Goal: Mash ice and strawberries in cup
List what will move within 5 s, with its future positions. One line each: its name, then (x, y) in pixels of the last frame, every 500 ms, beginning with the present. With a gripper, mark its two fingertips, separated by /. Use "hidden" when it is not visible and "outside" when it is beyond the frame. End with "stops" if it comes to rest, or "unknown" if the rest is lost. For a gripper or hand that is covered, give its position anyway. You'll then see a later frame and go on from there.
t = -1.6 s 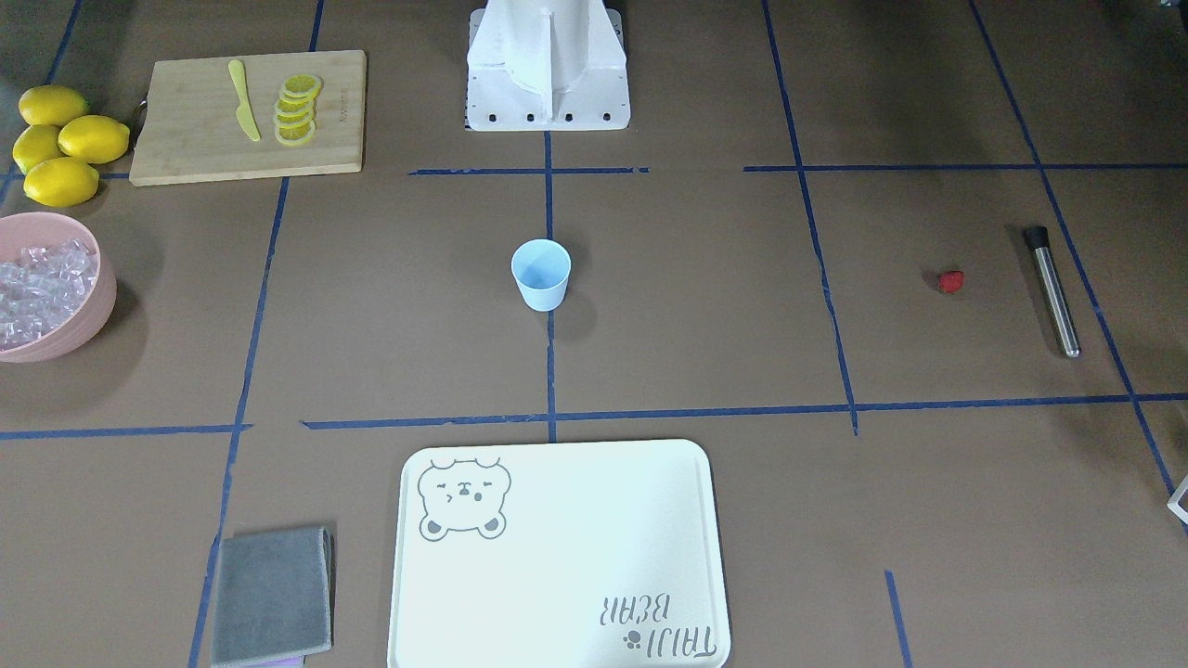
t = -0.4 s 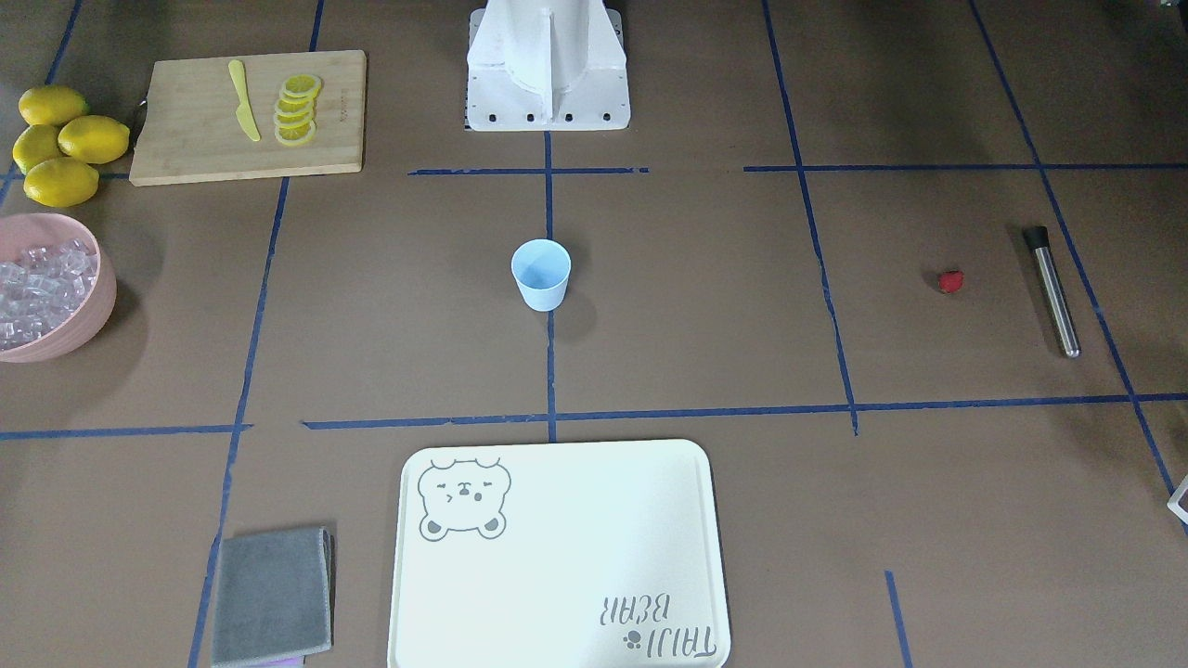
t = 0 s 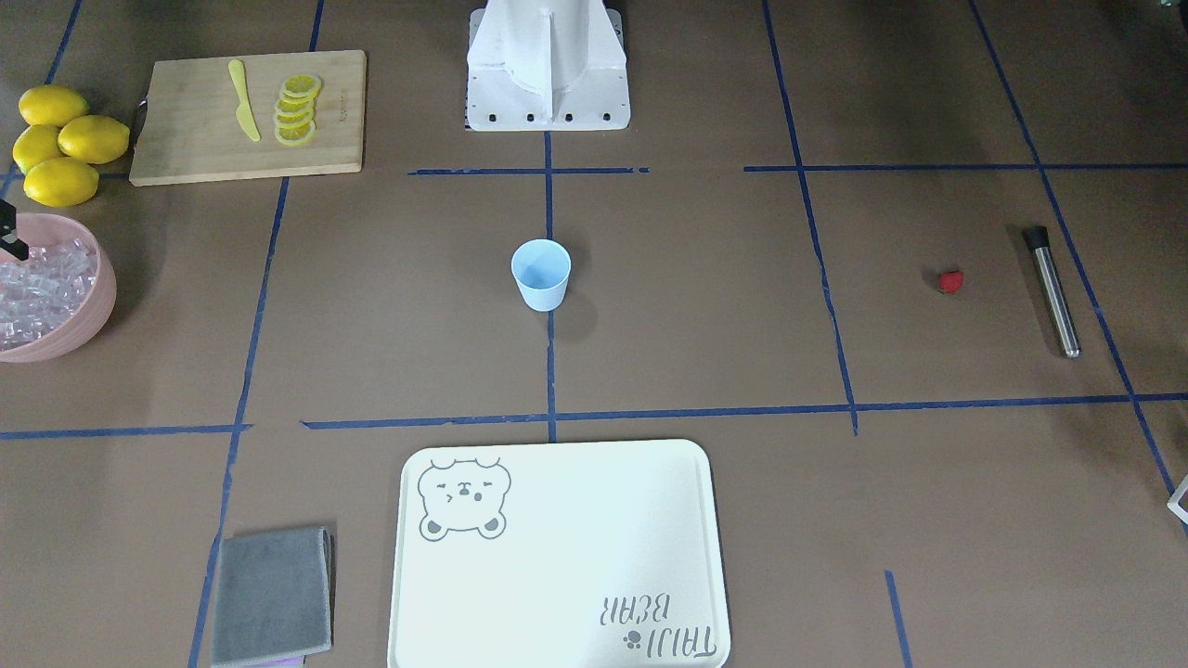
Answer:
clear ice cube: (41, 284) (41, 284) (41, 284) (41, 284) (41, 284) (41, 284) (41, 284) (41, 284) (52, 283) (76, 281) (191, 274)
robot's right gripper: (29, 258)/outside (72, 257)/outside (71, 252)/(3, 274) (68, 256)/(4, 275) (75, 263)/(13, 283) (73, 269)/(16, 288) (74, 278)/(25, 294) (64, 282)/(36, 291) (50, 280)/(26, 288) (101, 281)/(76, 290) (252, 276)/(228, 285)

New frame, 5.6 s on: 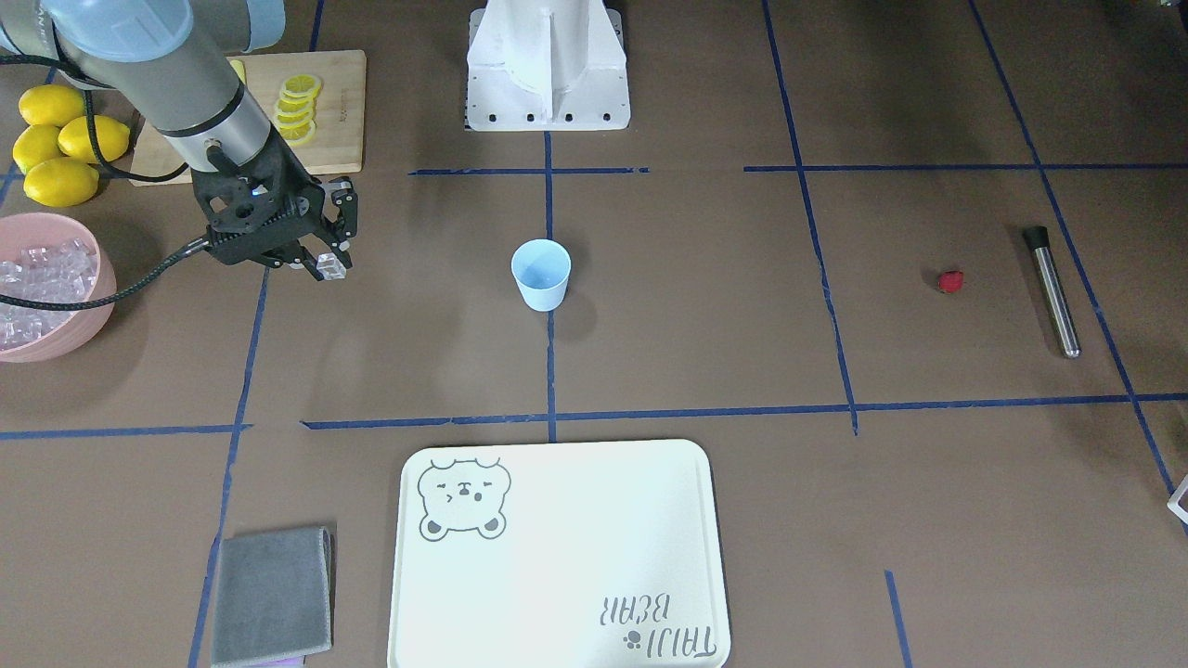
clear ice cube: (330, 265) (400, 243) (470, 237) (540, 242) hidden hidden hidden hidden hidden hidden hidden
robot's right gripper: (349, 264)/(326, 274) (407, 245)/(384, 254) (503, 225)/(480, 232) (564, 241)/(543, 245) (555, 253)/(535, 256) (563, 249)/(517, 257) (555, 247)/(486, 259) (438, 277)/(362, 298) (337, 290)/(256, 316) (202, 284)/(122, 315) (87, 267)/(5, 293)

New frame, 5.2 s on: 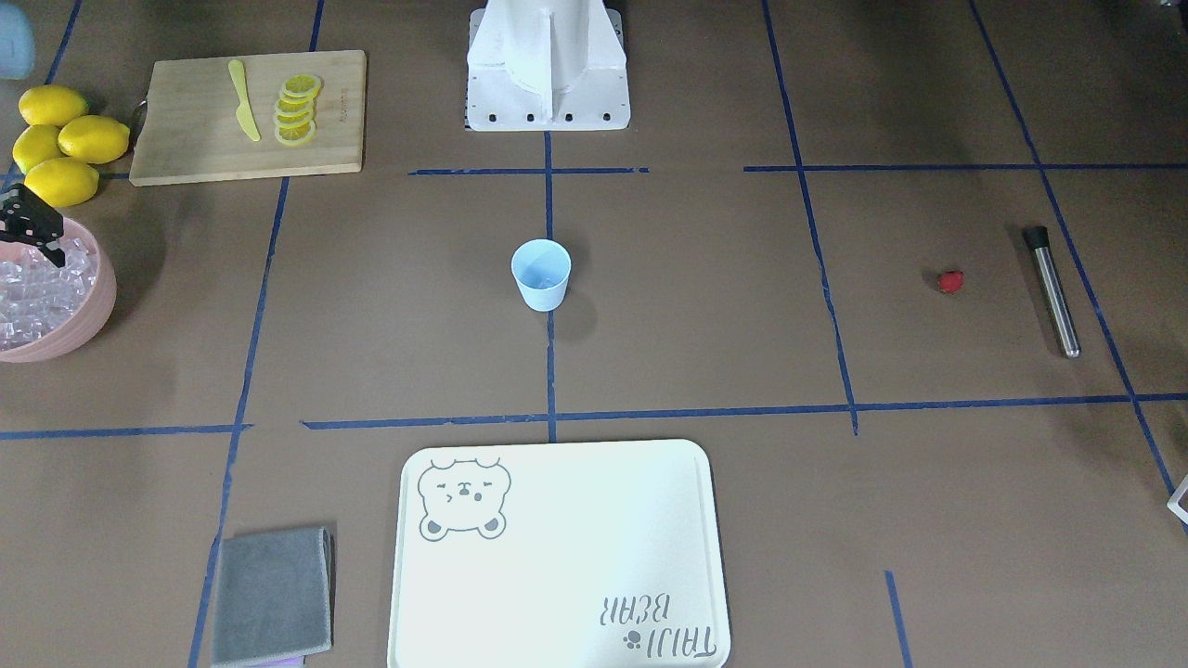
clear ice cube: (6, 275) (6, 275) (6, 275) (6, 275) (6, 274) (6, 273) (137, 268) (295, 262) (453, 256) (543, 248) (539, 280)
robot's right gripper: (64, 265)/outside (33, 270)/outside (27, 274)/outside (26, 275)/outside (31, 272)/outside (23, 273)/(2, 278) (48, 288)/(26, 294) (259, 299)/(238, 304) (465, 259)/(445, 261) (560, 247)/(540, 248) (564, 247)/(528, 249)

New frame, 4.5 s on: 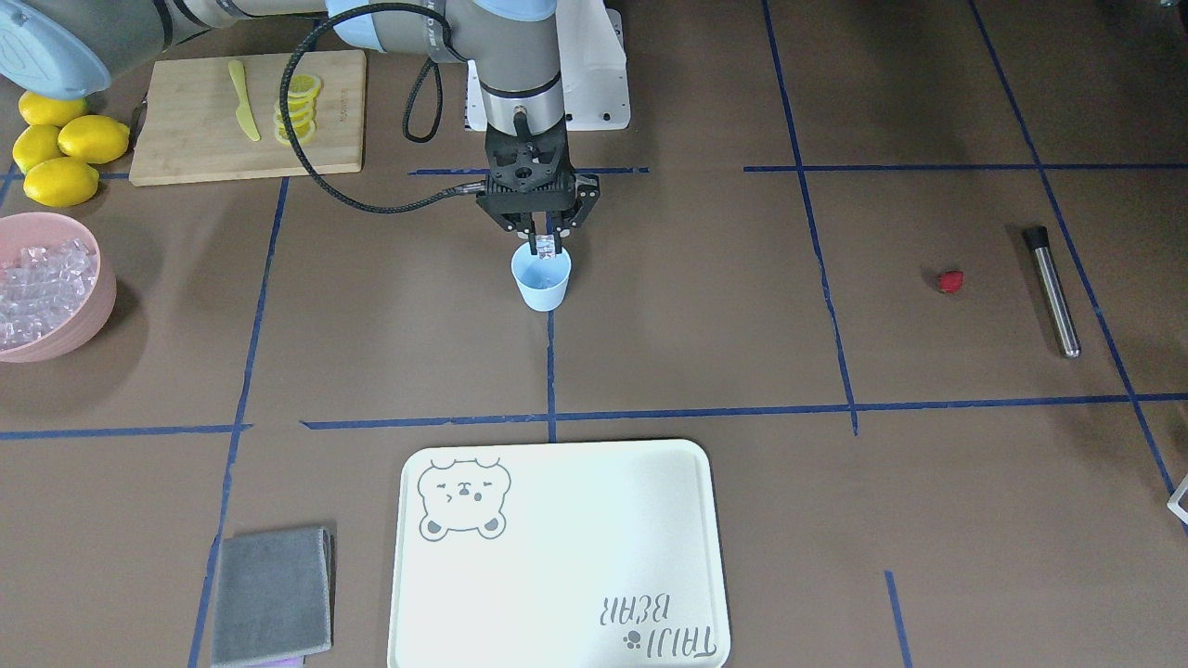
clear ice cube: (544, 245) (539, 277) stops
clear ice cube: (6, 312) (6, 312) (6, 312) (6, 312) (6, 312) (6, 312) (6, 312) (6, 312) (6, 312) (6, 312) (32, 311)
robot's right gripper: (558, 247)/(538, 248) (562, 247)/(532, 249) (570, 241)/(500, 245) (393, 275)/(312, 288) (160, 267)/(70, 289) (42, 260)/outside (21, 284)/outside (18, 293)/outside (21, 303)/outside (21, 307)/outside (24, 306)/(2, 313)

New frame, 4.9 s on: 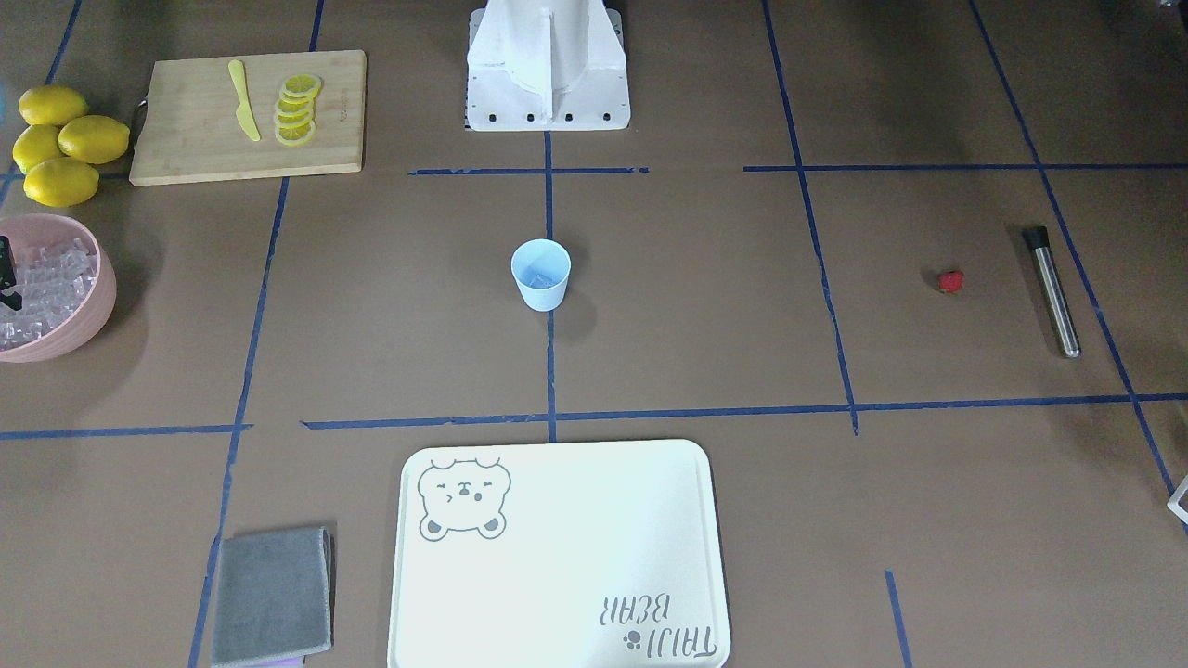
clear ice cube: (6, 312) (117, 310) (228, 307) (369, 293) (509, 270) (525, 275) (541, 280) stops
robot's right gripper: (21, 308)/outside (45, 300)/(22, 308) (193, 315)/(170, 322) (403, 289)/(381, 293) (542, 270)/(522, 271) (553, 266)/(532, 267) (567, 255)/(518, 259) (543, 279)/(472, 283) (385, 331)/(301, 346) (128, 307)/(36, 334) outside

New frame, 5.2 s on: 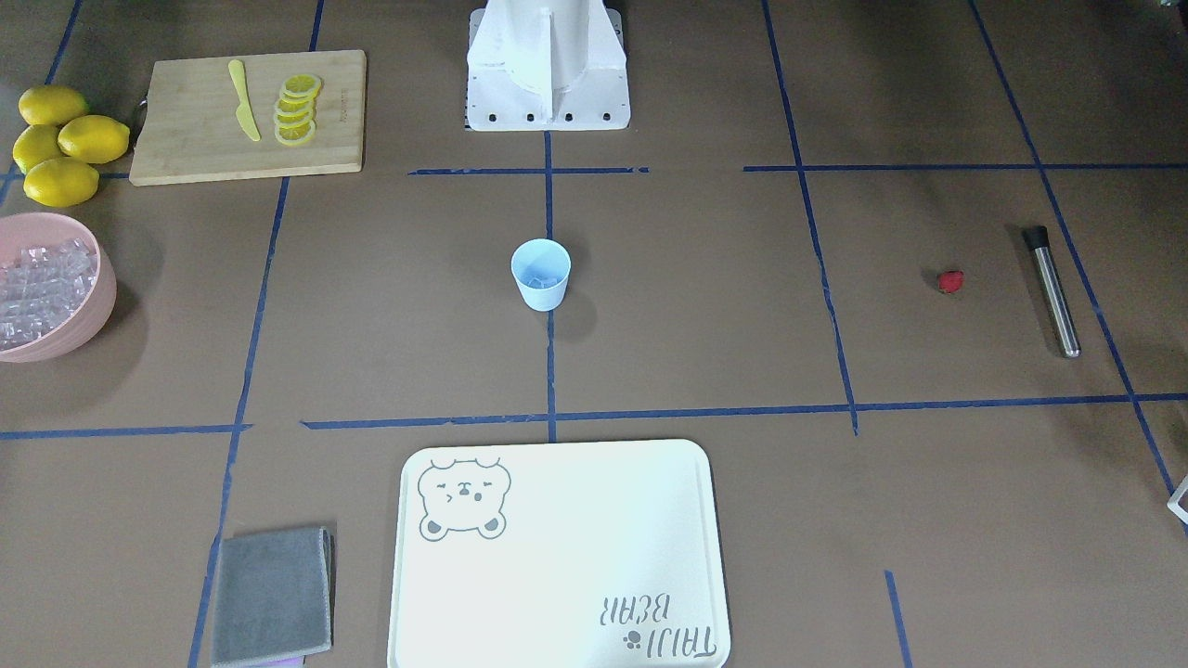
red strawberry: (950, 282) (950, 282) (950, 282) (950, 282) (950, 282) (949, 281) (948, 281) (909, 277) (814, 268) (720, 259) (638, 247)
robot's left gripper: outside outside (1160, 252)/(1088, 236) (1044, 268)/(983, 260) (997, 276)/(940, 271) (978, 280)/(923, 275) (957, 283)/(932, 281) (944, 285)/(924, 283) (884, 290)/(862, 289) (717, 257)/(694, 259) (569, 234)/(546, 239)

